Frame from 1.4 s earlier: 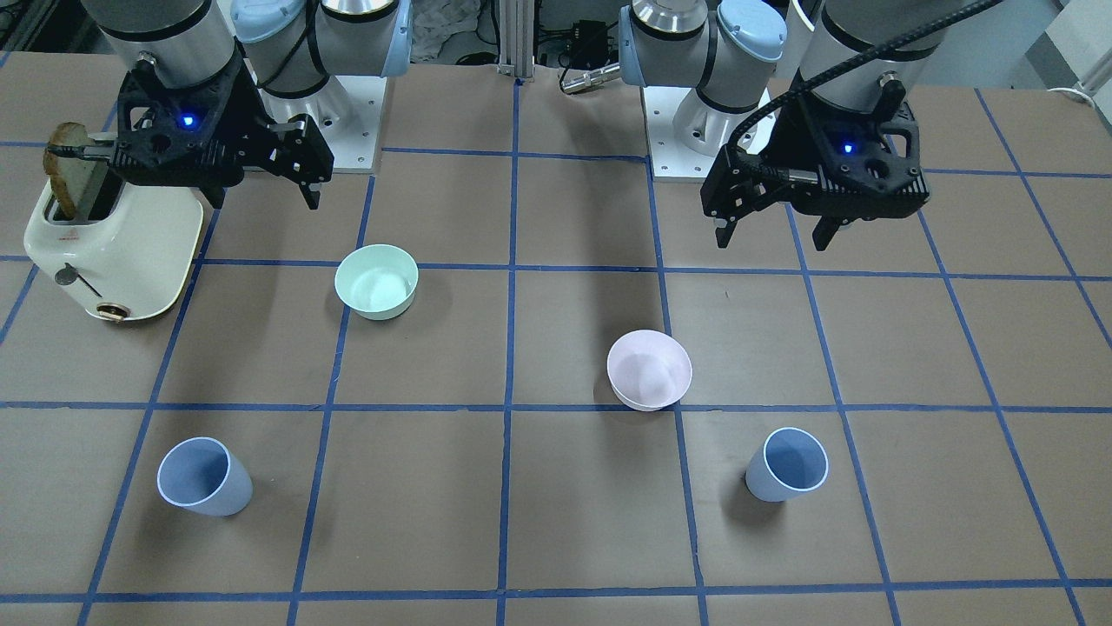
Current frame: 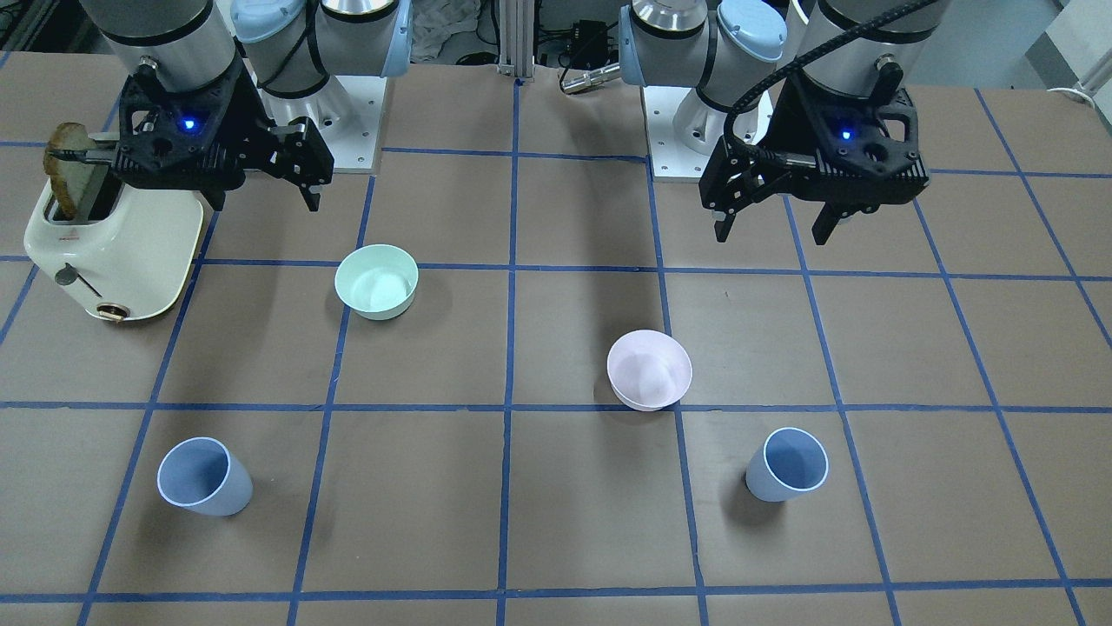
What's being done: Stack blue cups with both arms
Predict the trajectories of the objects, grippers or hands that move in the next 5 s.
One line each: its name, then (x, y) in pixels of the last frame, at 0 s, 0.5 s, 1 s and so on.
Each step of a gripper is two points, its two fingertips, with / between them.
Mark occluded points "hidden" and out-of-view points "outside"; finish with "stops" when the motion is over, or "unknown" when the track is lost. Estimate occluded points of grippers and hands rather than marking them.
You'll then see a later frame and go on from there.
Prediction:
blue cup: (203, 476) (203, 476) (203, 476) (203, 476) (203, 476) (203, 476) (203, 476) (203, 476) (212, 459) (215, 453) (241, 453)
blue cup: (787, 464) (787, 464) (787, 464) (787, 464) (787, 464) (758, 466) (699, 470) (639, 474) hidden hidden hidden
robot's left gripper: (813, 240)/(724, 237) (819, 257)/(730, 254) (801, 352)/(719, 350) (806, 462)/(731, 462) (798, 476)/(736, 477) (764, 479)/(761, 479) (737, 483)/(734, 484) (608, 488)/(605, 489) (511, 527)/(508, 528) (489, 533)/(481, 536) (556, 524)/(495, 543)
robot's right gripper: (313, 208)/(226, 207) (302, 213)/(215, 211) (231, 278)/(143, 272) (170, 412)/(74, 416) (164, 460)/(71, 468) (174, 474)/(88, 481) (197, 480)/(120, 486) (202, 474)/(146, 479) (188, 458)/(183, 459) (188, 452)/(184, 452) (178, 445)/(174, 445)

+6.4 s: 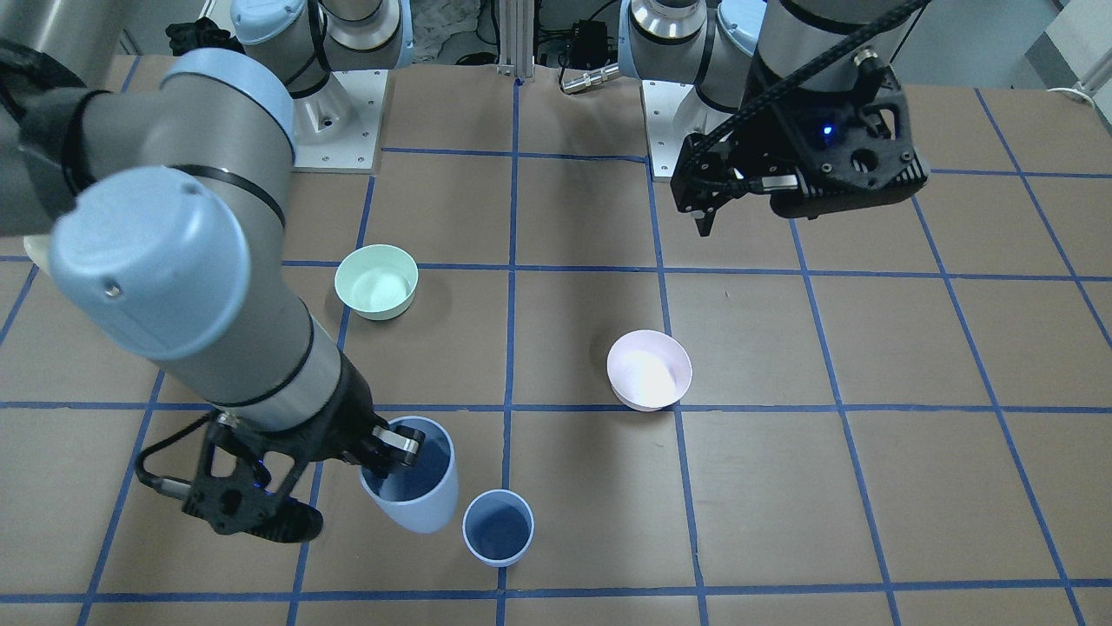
blue cup: (412, 475) (464, 488) (501, 499) (501, 505) (502, 512) stops
robot's left gripper: (810, 197)/(717, 214) (801, 227)/(715, 241) (815, 243)/(730, 246) (827, 236)/(741, 240) stops
robot's right gripper: (412, 482)/(407, 481) (454, 499)/(450, 498) (474, 484)/(470, 483) (476, 481)/(472, 480) (488, 483)/(456, 472) (497, 479)/(422, 455) (462, 471)/(383, 447) (348, 381)/(255, 367) (310, 265)/(216, 256) (299, 244)/(209, 235) (309, 229)/(223, 219)

